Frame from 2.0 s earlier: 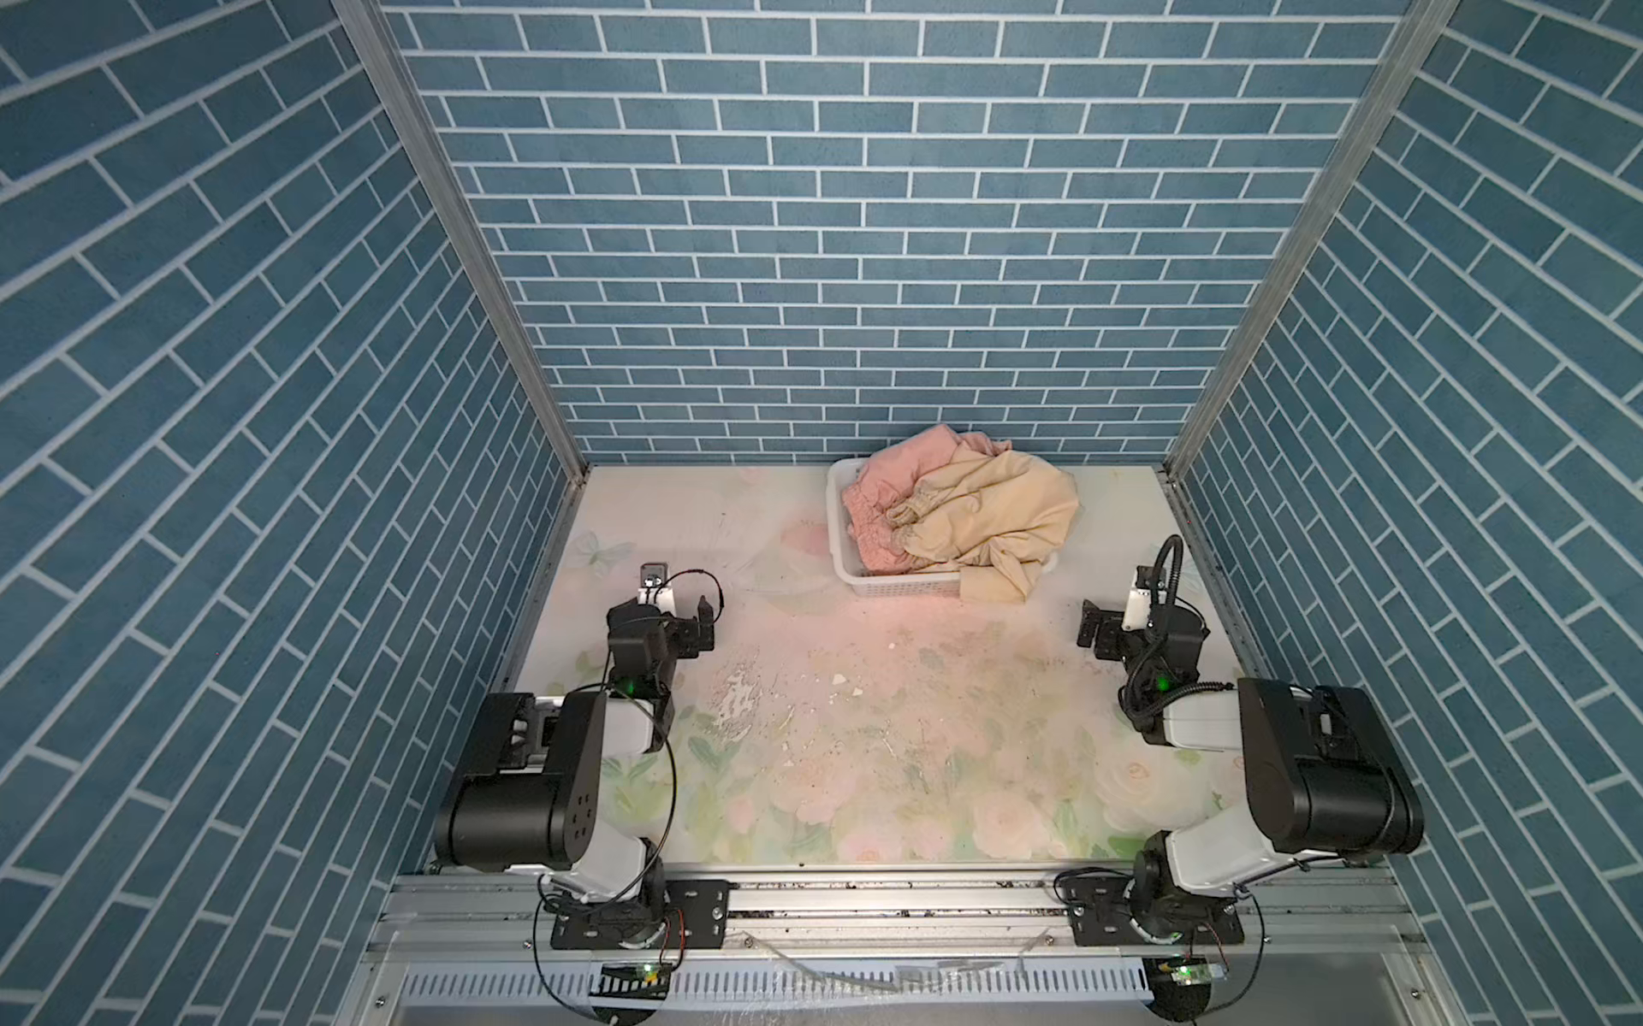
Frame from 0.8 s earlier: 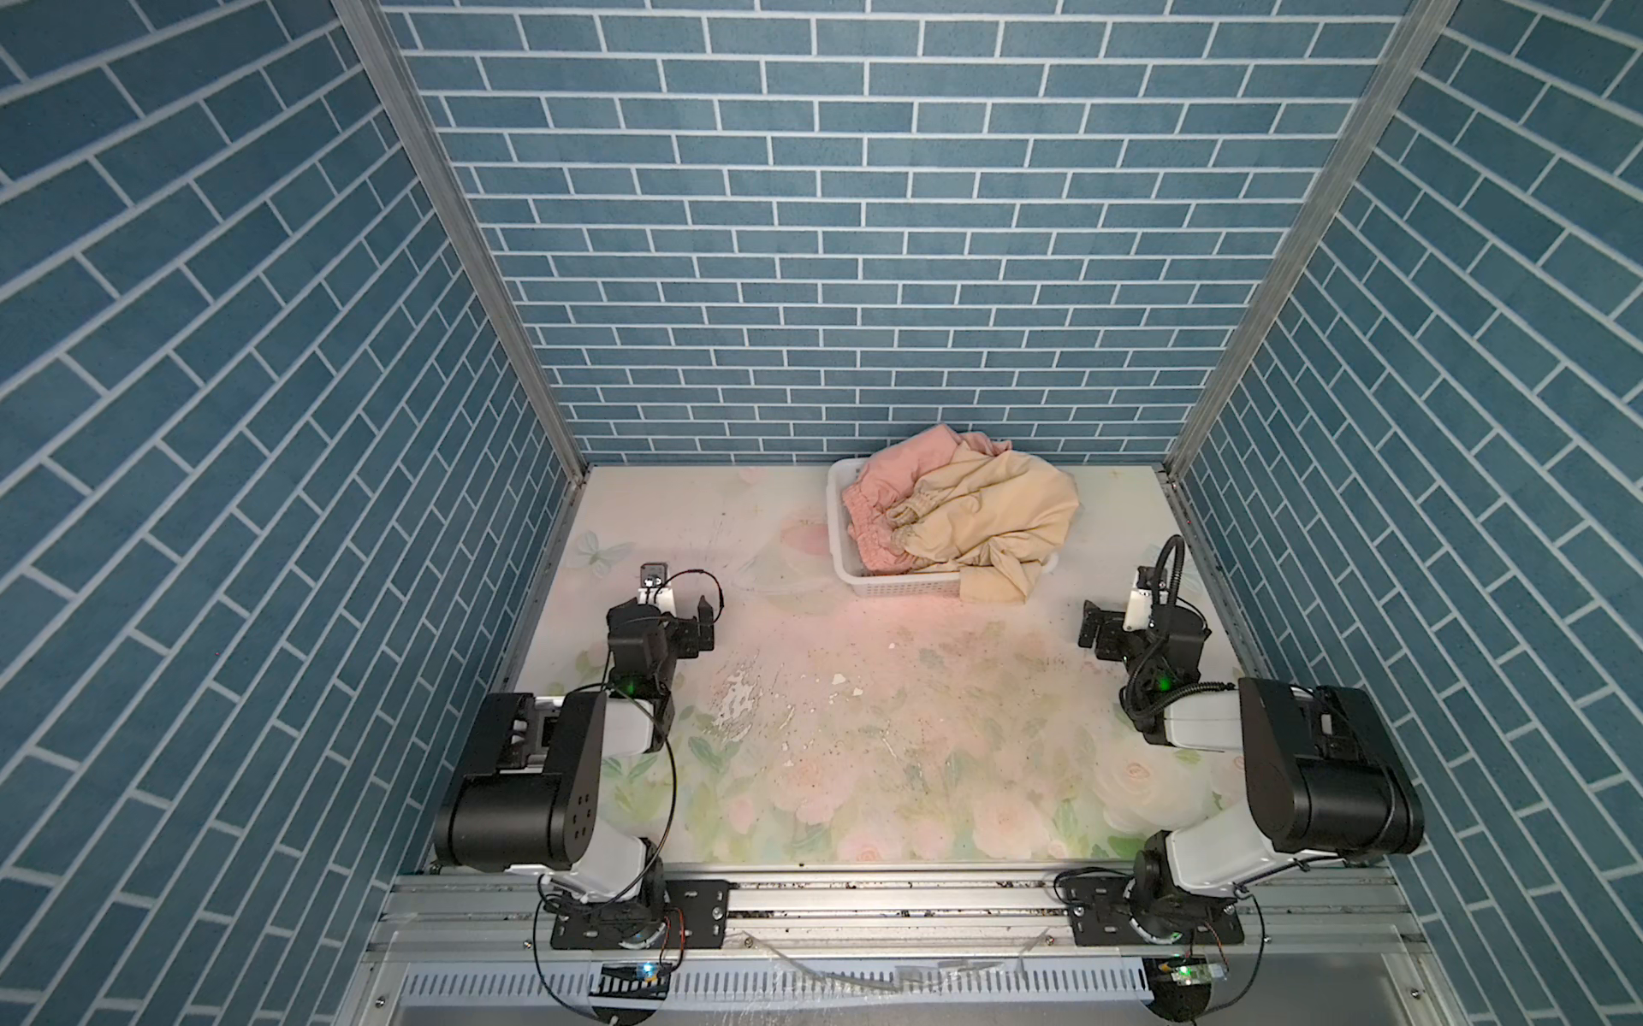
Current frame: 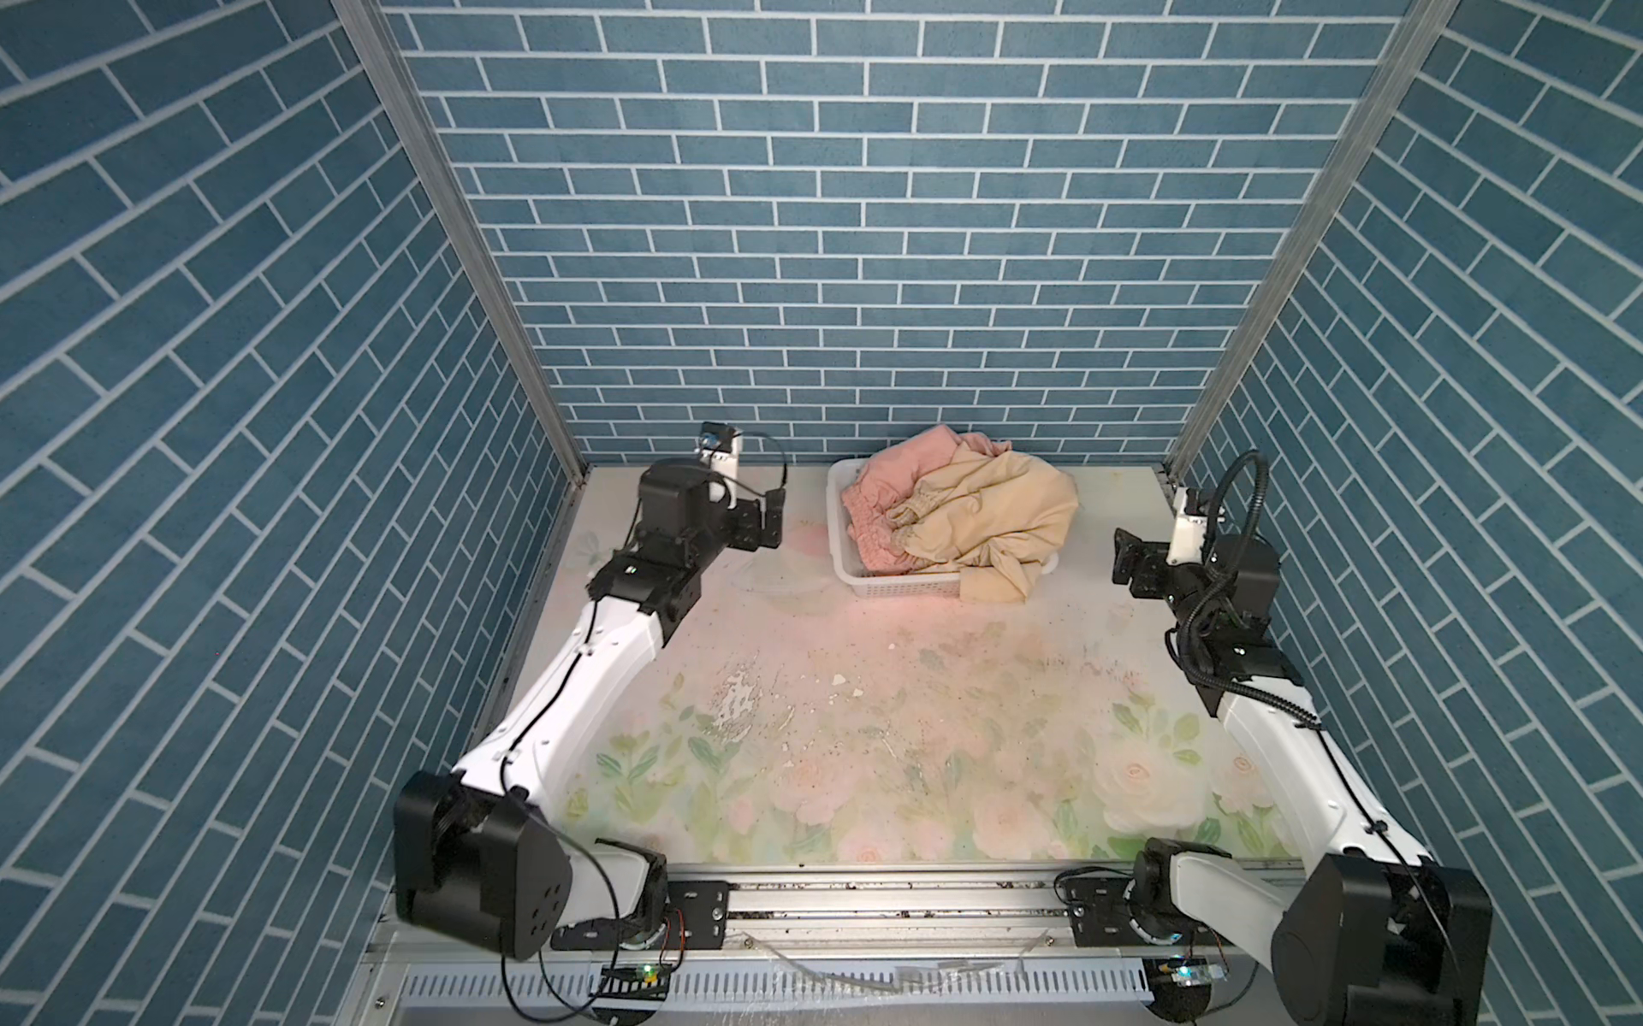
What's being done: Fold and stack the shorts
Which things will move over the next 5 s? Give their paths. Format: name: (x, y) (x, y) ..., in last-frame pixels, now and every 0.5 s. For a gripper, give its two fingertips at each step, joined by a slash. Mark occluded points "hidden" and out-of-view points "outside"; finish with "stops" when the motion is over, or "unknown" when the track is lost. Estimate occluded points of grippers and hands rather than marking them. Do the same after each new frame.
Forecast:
beige drawstring shorts: (988, 518) (988, 518) (988, 518) (984, 518) (945, 511) (917, 544) (899, 589) (880, 634) (877, 634) (812, 647) (736, 674)
robot's left gripper: (714, 482)/(781, 494) (874, 491)/(927, 514) (782, 503)/(848, 523) (668, 560)/(743, 563) (649, 560)/(725, 559) (623, 534)/(702, 530) (690, 581)/(756, 580) (797, 587)/(854, 603) (841, 634)/(857, 640) (729, 561)/(731, 562) (667, 606)/(669, 606)
robot's right gripper: (1119, 533)/(1180, 536) (1089, 550)/(1141, 553) (993, 533)/(1040, 526) (973, 510)/(985, 509) (945, 468)/(946, 467) (873, 484)/(873, 483) (827, 576)/(832, 570) (952, 532)/(983, 517) (987, 567)/(1023, 555) (975, 573)/(1012, 555) (926, 577)/(954, 551)

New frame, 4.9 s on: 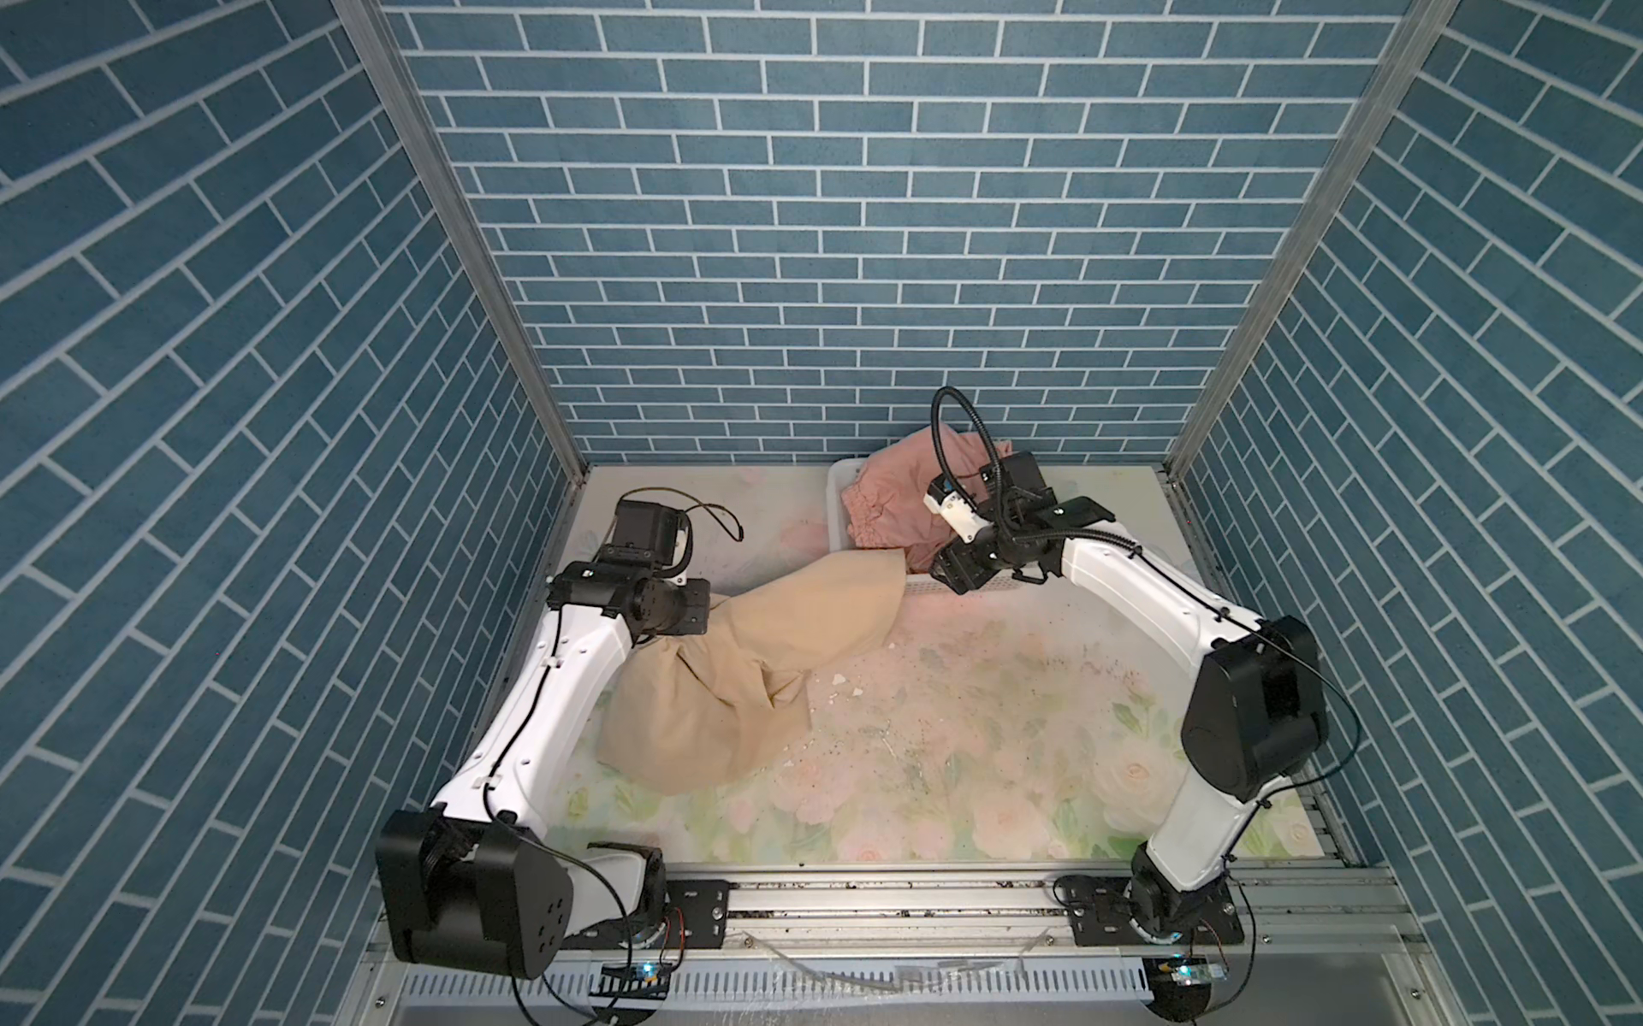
beige drawstring shorts: (742, 672) (713, 682) stops
pink shorts: (934, 498) (934, 498) (950, 499) (1002, 515) (1070, 534) (1134, 539) (1170, 541) stops
white plastic basket: (940, 523) (940, 523) (946, 522) (979, 529) (1045, 537) (1113, 541) (1148, 539) stops
robot's left gripper: (685, 610)/(687, 610) (624, 608)/(626, 607) (614, 610)/(665, 598) (630, 613)/(681, 598) (631, 620)/(694, 599) (618, 631)/(684, 607) (606, 639)/(674, 613) (555, 610)/(630, 582) (549, 623)/(616, 585) (548, 634)/(615, 595) (563, 638)/(628, 603)
robot's right gripper: (932, 572)/(963, 548) (909, 586)/(934, 560) (911, 584)/(927, 566) (917, 579)/(925, 572) (944, 548)/(951, 544) (1025, 529)/(1032, 527) (1058, 515)/(1065, 514) (948, 508)/(979, 492) (729, 712)/(744, 673) (700, 703)/(718, 666) (765, 651)/(766, 650)

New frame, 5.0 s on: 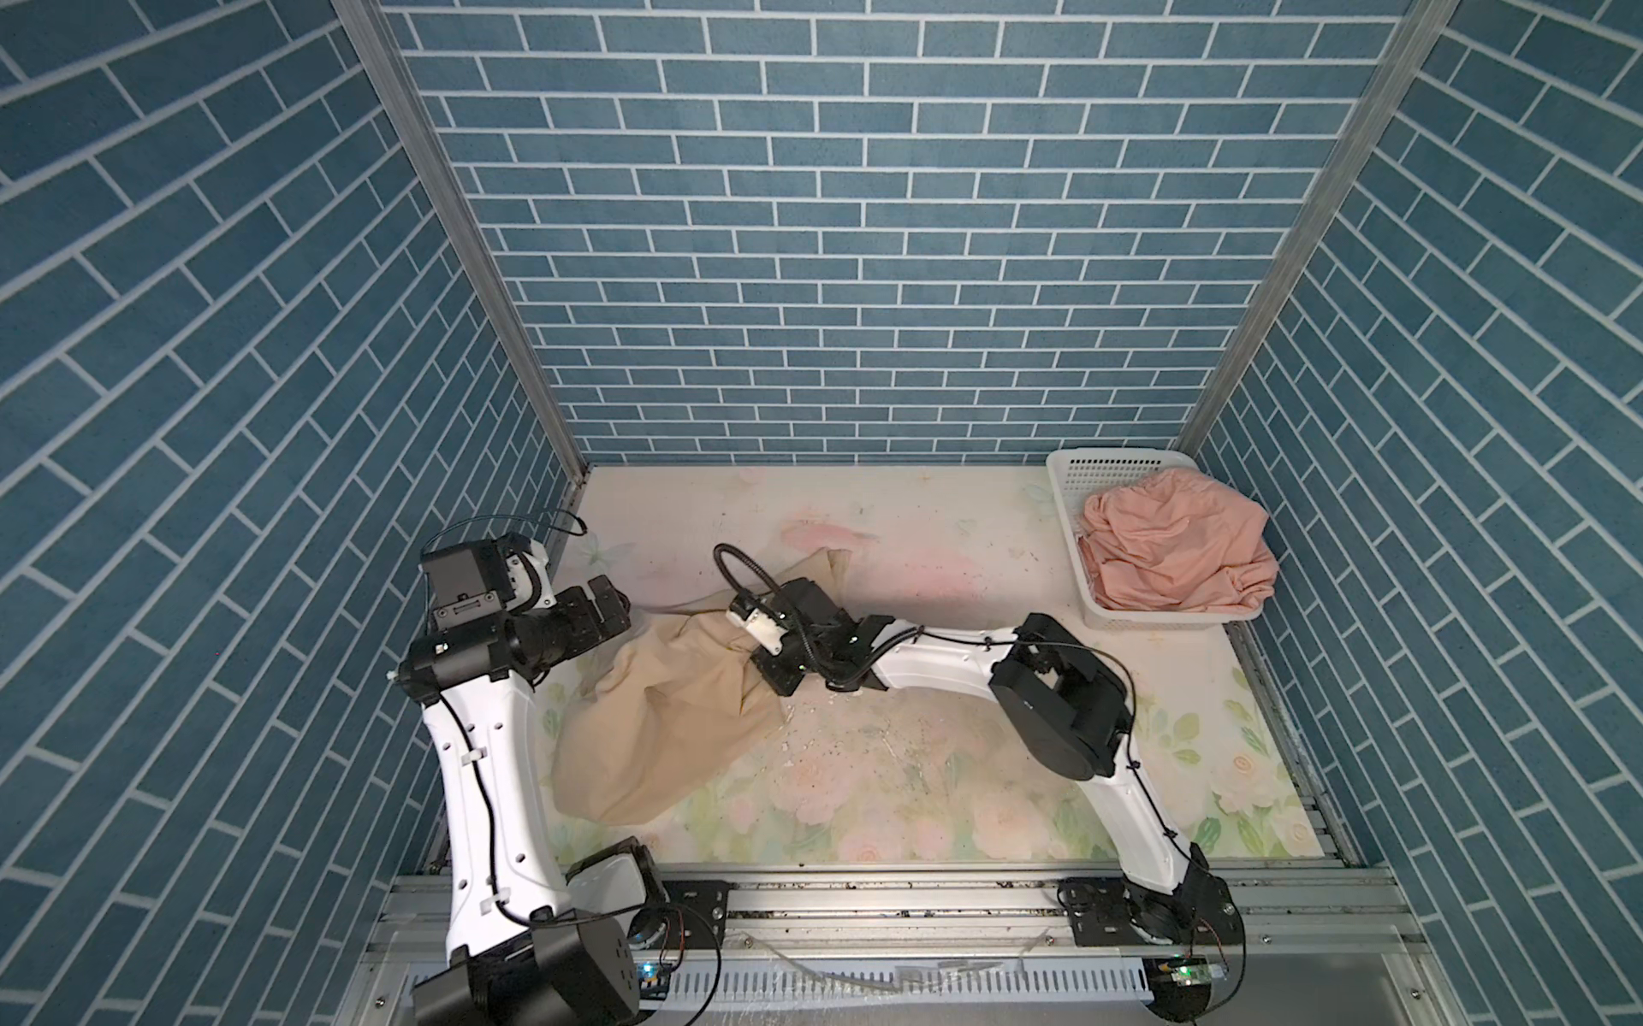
beige drawstring shorts: (698, 685) (767, 662) (809, 649) (810, 646) (823, 625) (838, 605) (857, 589) (869, 579) (877, 572) stops
robot's left gripper: (560, 637)/(626, 601) (589, 639)/(651, 607) (573, 639)/(635, 605) (536, 666)/(595, 621) (542, 660)/(597, 615) (653, 647)/(705, 617) (706, 679)/(767, 664) (747, 703)/(809, 716) (774, 668)/(825, 692) (807, 661)/(809, 662) (818, 616)/(819, 617)
robot's right gripper: (751, 658)/(752, 657) (908, 593)/(914, 590) (813, 648)/(830, 622) (676, 787)/(689, 742) (710, 742)/(714, 732) (820, 642)/(821, 641) (905, 616)/(906, 615) (937, 581)/(938, 581) (933, 588)/(933, 588) (947, 599)/(957, 600) (927, 659)/(947, 642)

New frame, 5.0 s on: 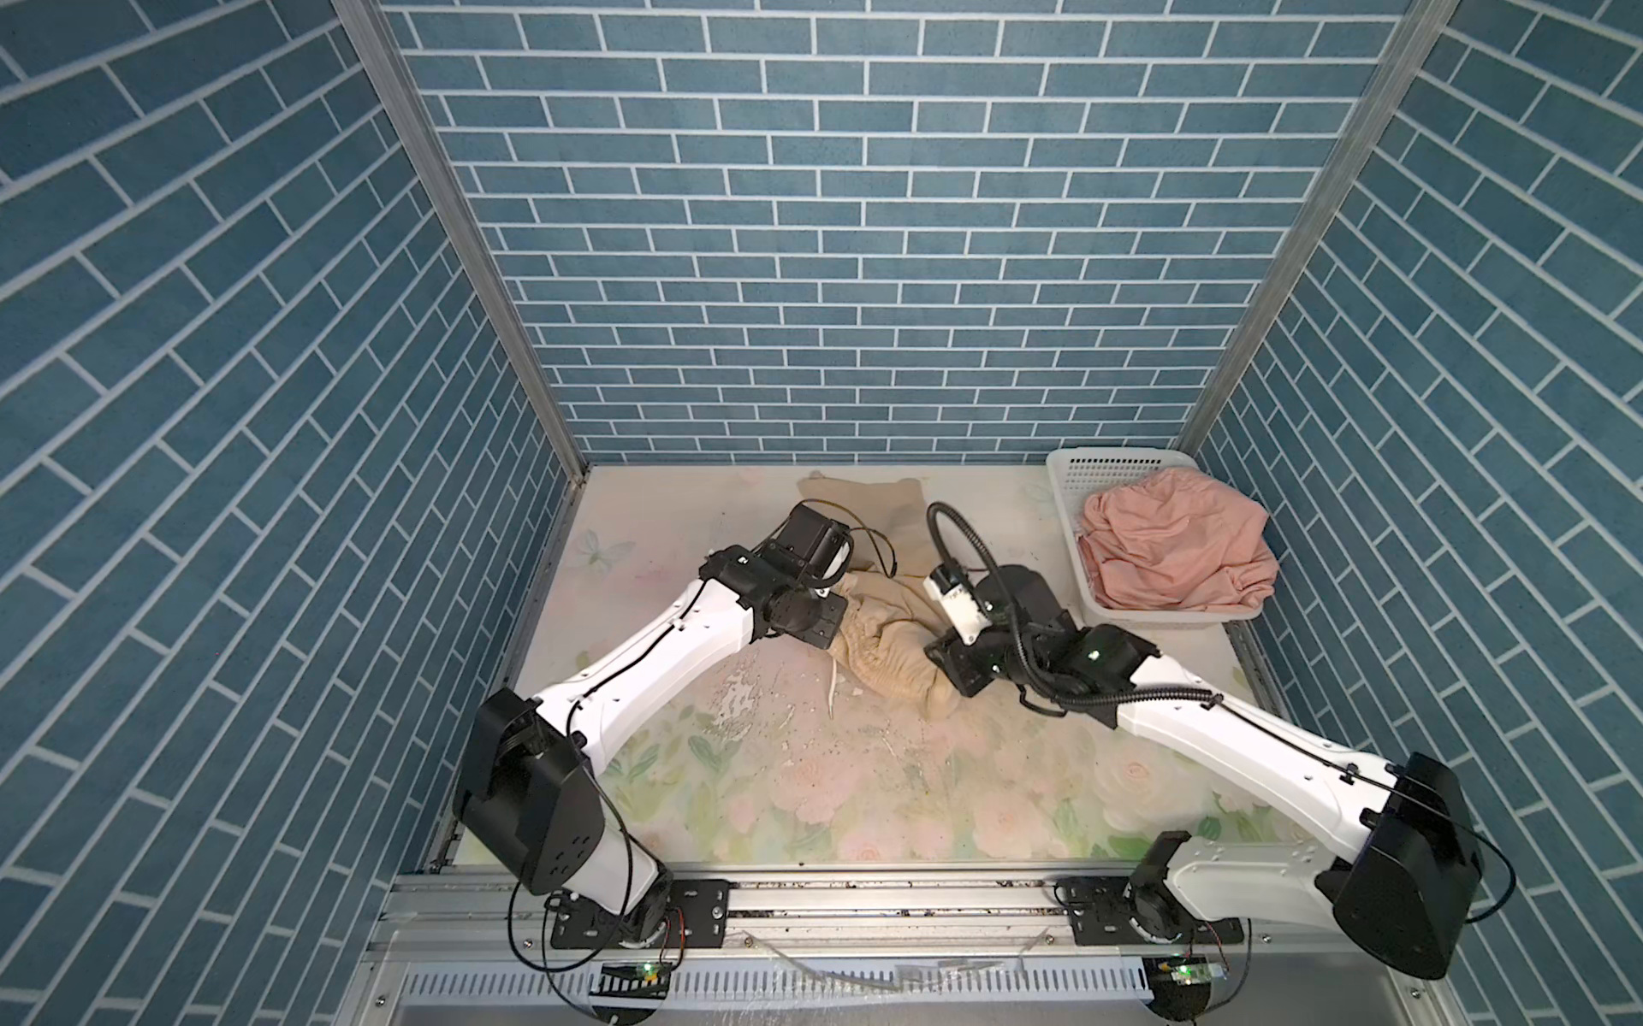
beige drawstring shorts: (886, 580) (884, 595) (883, 600) (883, 600) (869, 585) (846, 579) (871, 598) (869, 617) (857, 634) stops
robot's left gripper: (817, 617)/(819, 618) (797, 621)/(799, 622) (779, 629)/(780, 630) (778, 631)/(780, 632) (768, 622)/(770, 622) (721, 520)/(723, 521) (663, 489)/(665, 491) (725, 485)/(727, 485) (716, 491)/(744, 499) (660, 512)/(726, 513) (664, 715)/(709, 697)
robot's right gripper: (929, 648)/(950, 634) (859, 747)/(875, 713) (841, 776)/(849, 732) (859, 769)/(863, 730) (861, 722)/(862, 720) (961, 545)/(963, 543) (1026, 454)/(1028, 452) (959, 461)/(960, 460) (923, 467)/(931, 467) (907, 519)/(931, 514) (855, 743)/(879, 725)

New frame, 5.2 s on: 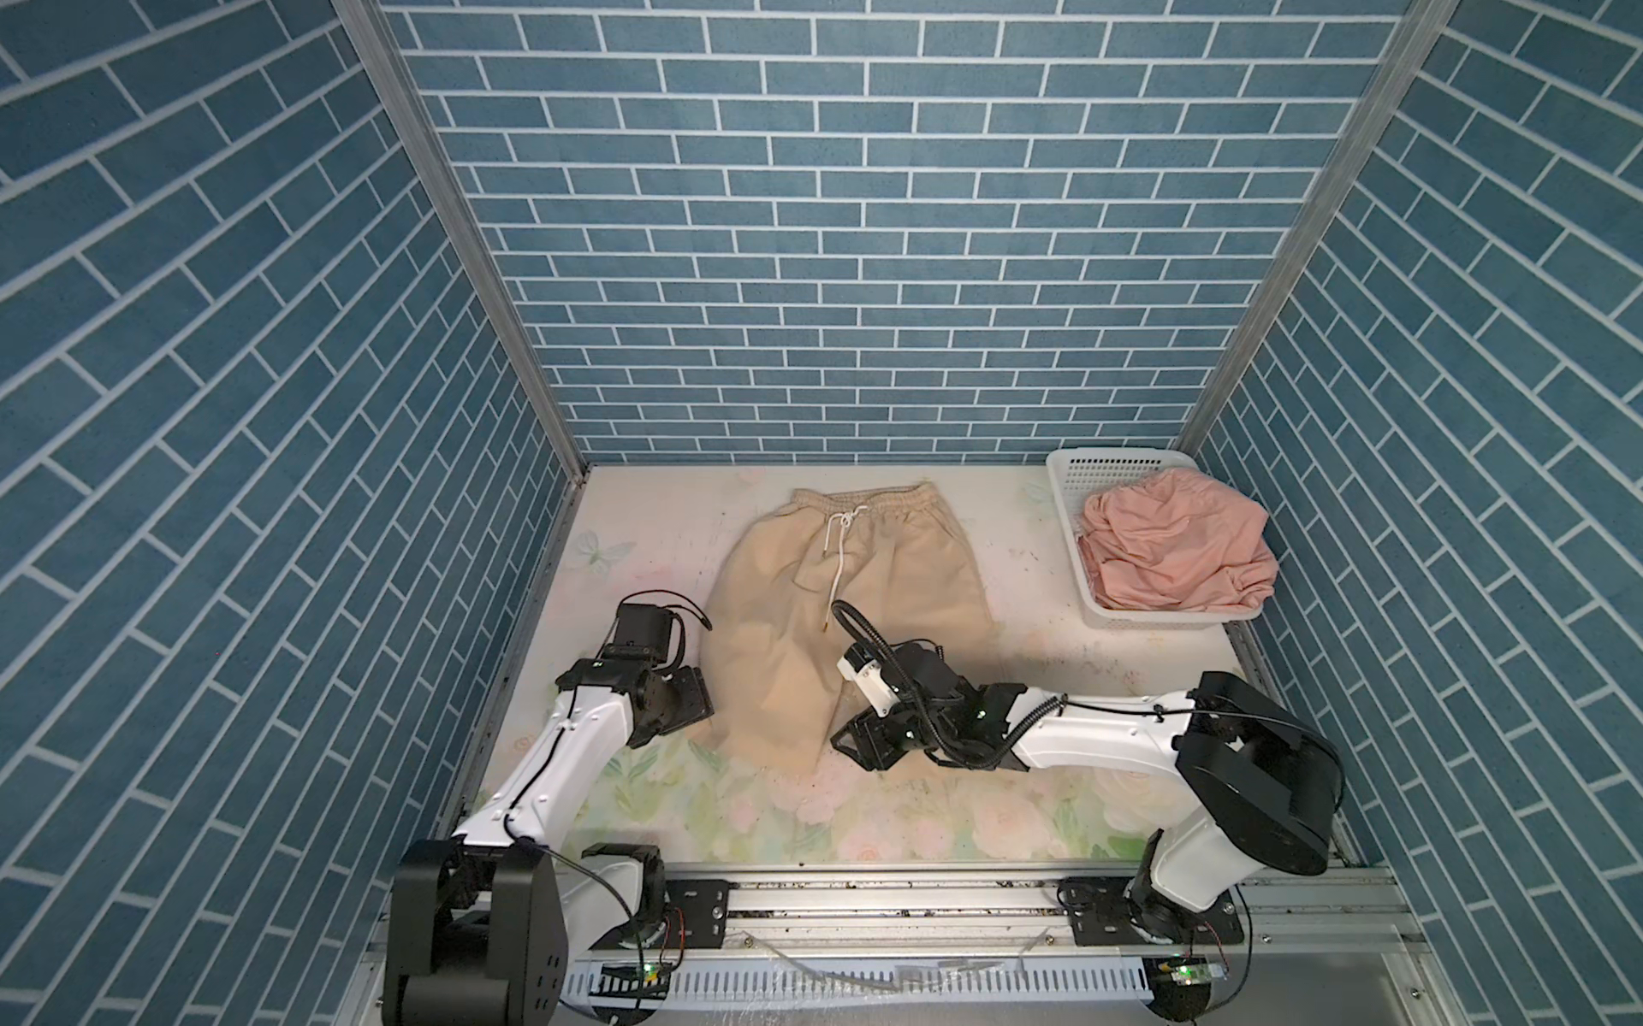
beige drawstring shorts: (855, 636) (855, 636) (855, 636) (863, 638) (863, 644) (863, 644) (867, 645) (877, 648) (889, 651) stops
robot's left gripper: (661, 723)/(704, 704) (673, 717)/(698, 707) (681, 720)/(696, 715) (717, 756)/(718, 755) (667, 663)/(726, 635) (714, 485)/(774, 489) (745, 505)/(795, 510) (766, 528)/(801, 534) (750, 549)/(751, 549) (728, 543)/(769, 540) (763, 535)/(801, 534)
robot's right gripper: (834, 742)/(858, 725) (821, 753)/(845, 739) (800, 744)/(820, 734) (853, 741)/(854, 741) (873, 735)/(898, 724) (859, 744)/(894, 730) (901, 757)/(912, 754) (935, 753)/(940, 752) (969, 747)/(970, 746) (981, 739)/(982, 739) (983, 741)/(984, 741)

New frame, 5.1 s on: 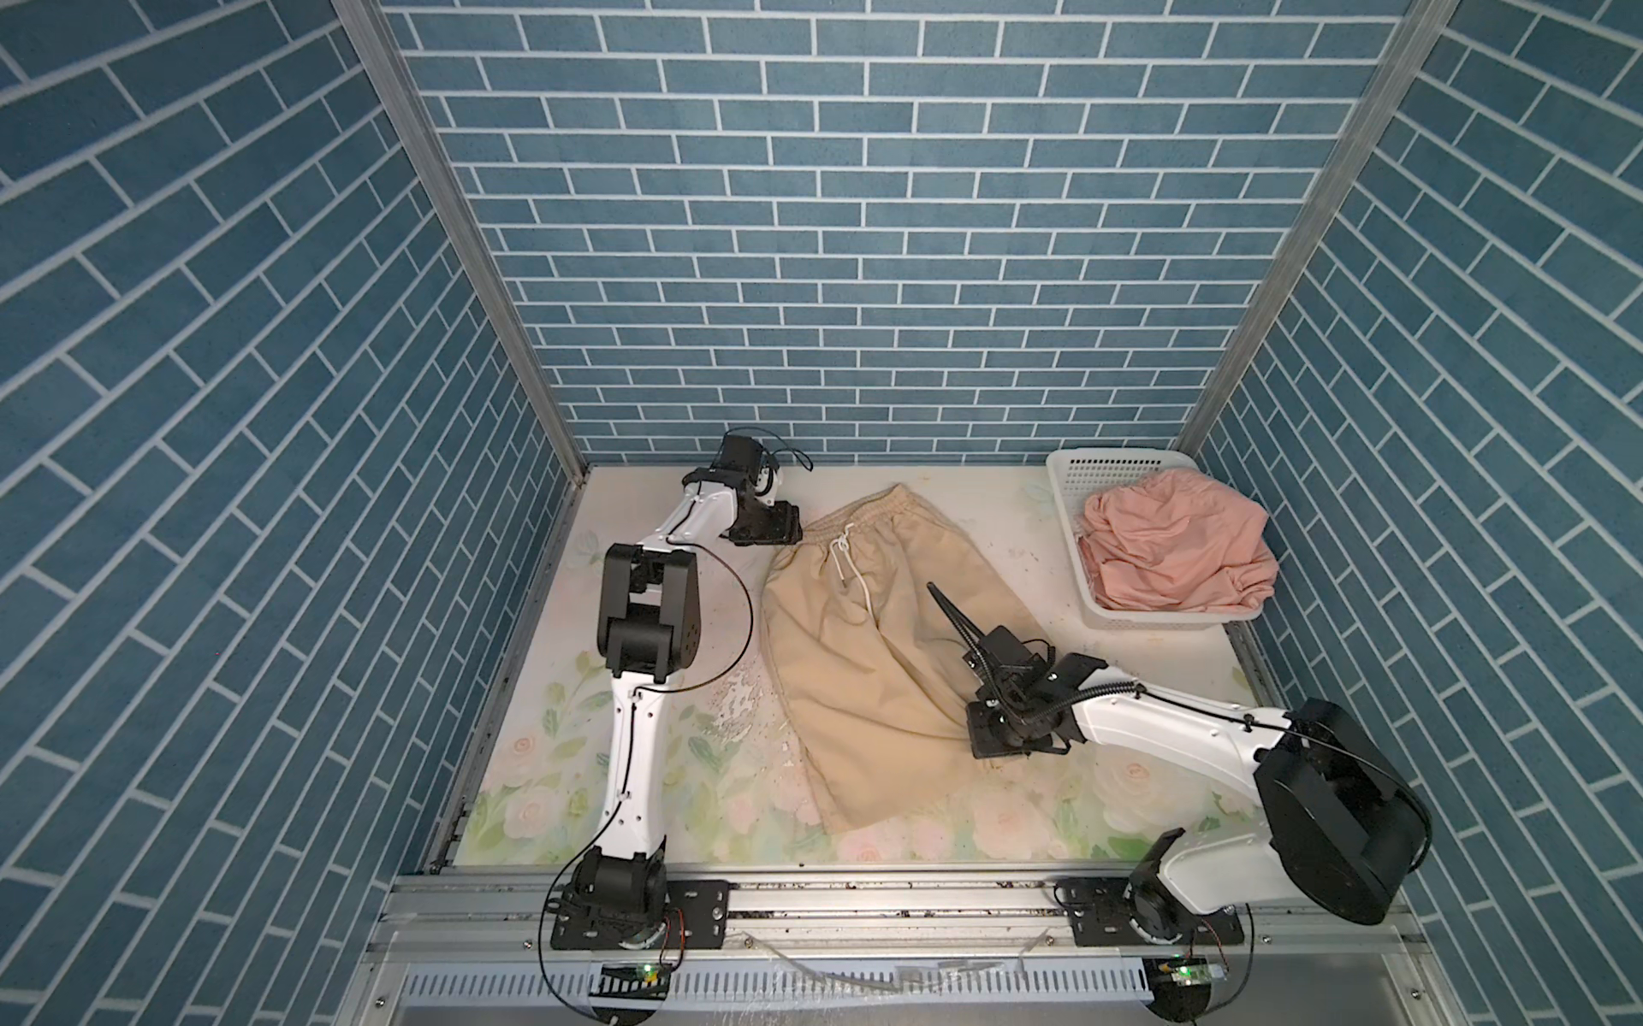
beige drawstring shorts: (899, 652) (899, 652) (853, 661) (829, 649) stops
robot's left gripper: (768, 536)/(801, 534) (783, 543)/(785, 543) (668, 608)/(670, 607) (627, 639)/(676, 617) (690, 517)/(746, 516) (703, 547)/(738, 548) (703, 552)/(704, 552) (663, 572)/(672, 569) (633, 620)/(684, 592) (613, 661)/(670, 625) (623, 679)/(678, 646)
robot's right gripper: (983, 741)/(984, 741) (987, 741)/(988, 741) (977, 695)/(978, 695) (954, 633)/(980, 627) (985, 700)/(1015, 701) (972, 682)/(999, 686) (994, 664)/(994, 664) (1001, 627)/(1006, 628) (956, 749)/(981, 749) (930, 809)/(957, 802) (966, 790)/(968, 790)

